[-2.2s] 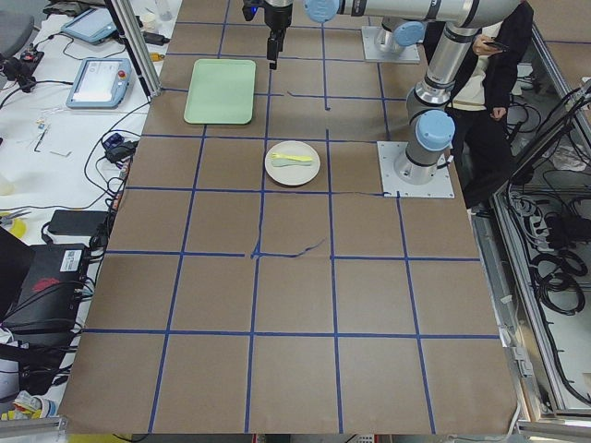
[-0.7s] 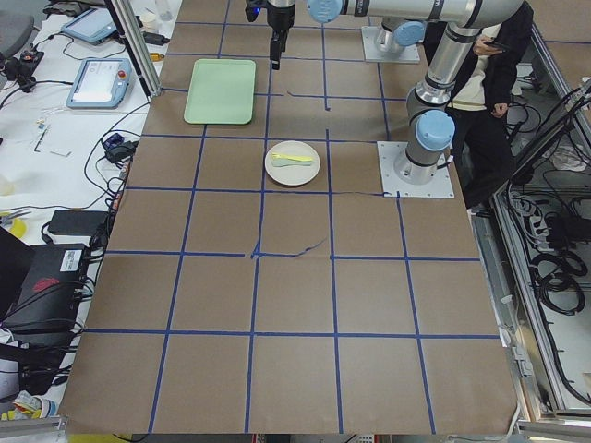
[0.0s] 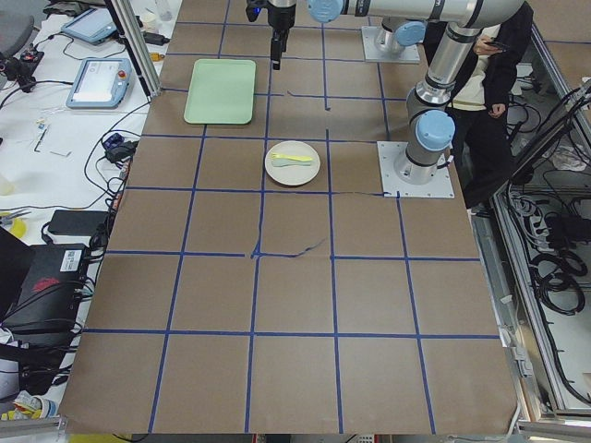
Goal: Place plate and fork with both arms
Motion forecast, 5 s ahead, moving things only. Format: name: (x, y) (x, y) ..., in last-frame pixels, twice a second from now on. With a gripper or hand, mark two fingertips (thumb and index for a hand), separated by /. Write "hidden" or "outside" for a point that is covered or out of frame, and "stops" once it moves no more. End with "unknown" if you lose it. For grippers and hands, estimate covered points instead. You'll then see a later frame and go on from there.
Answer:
white round plate: (293, 163) (293, 163) (293, 163) (290, 161) (286, 157) (275, 147) (249, 121) (223, 95) (219, 90) stops
yellow plastic fork: (292, 157) (292, 157) (292, 157) (289, 155) (286, 152) (284, 150) hidden hidden hidden hidden (220, 86)
pale green spoon: (291, 163) (291, 163) (291, 163) (289, 161) (286, 158) (284, 156) hidden hidden hidden hidden (221, 90)
robot's left gripper: (277, 71)/(283, 54) (283, 117)/(287, 99) (296, 180)/(297, 161) (298, 191)/(298, 180) (293, 190)/(293, 187) (275, 162)/(275, 161) (243, 116)/(243, 115) (227, 107)/(227, 106) (223, 107)/(223, 106) (222, 108)/(223, 94) (247, 85)/(247, 66)

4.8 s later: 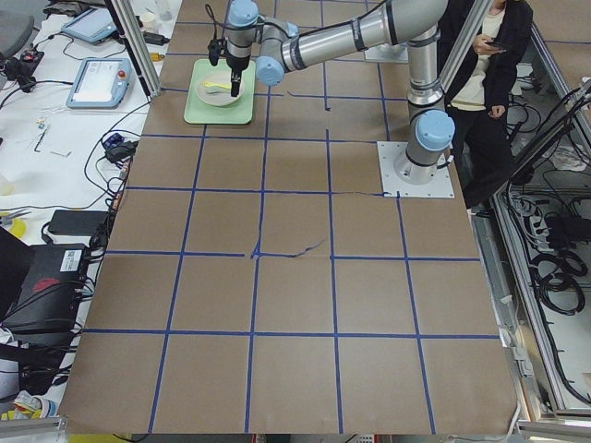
robot's left gripper: (233, 97)/(235, 78) (270, 68)/(270, 49) (287, 66)/(287, 47) stops
robot's right gripper: outside outside (279, 8)/outside (244, 42)/(246, 29) (223, 73)/(226, 61) (223, 84)/(226, 74) (225, 88)/(228, 79) (226, 88)/(228, 81) stops

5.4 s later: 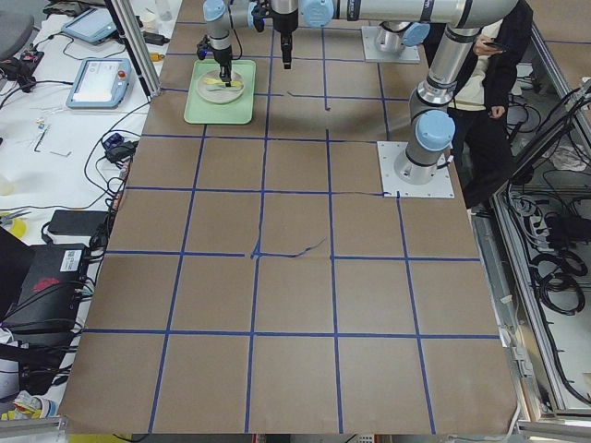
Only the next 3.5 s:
yellow plastic fork: (222, 82) (221, 75) (223, 72) (226, 69) stops
dark smartphone: (495, 46) (492, 55) (507, 75) (523, 96) (535, 110) stops
human hand on the left: (493, 41)/(501, 51) (490, 49)/(498, 60) (503, 67)/(508, 79) (518, 87)/(520, 100) (529, 100)/(527, 113) (533, 102)/(530, 115) (533, 100)/(530, 112) (528, 101)/(526, 113)
human hand on the right: (489, 113)/(493, 118) (487, 111)/(490, 116) (484, 124)/(487, 129) (482, 140)/(484, 145) (481, 149)/(483, 154) stops
robot's right gripper: (230, 86)/(231, 83) (228, 79)/(229, 76) (232, 62)/(232, 59) (234, 68)/(234, 66) (234, 63)/(234, 56) (250, 21)/(251, 8) outside outside

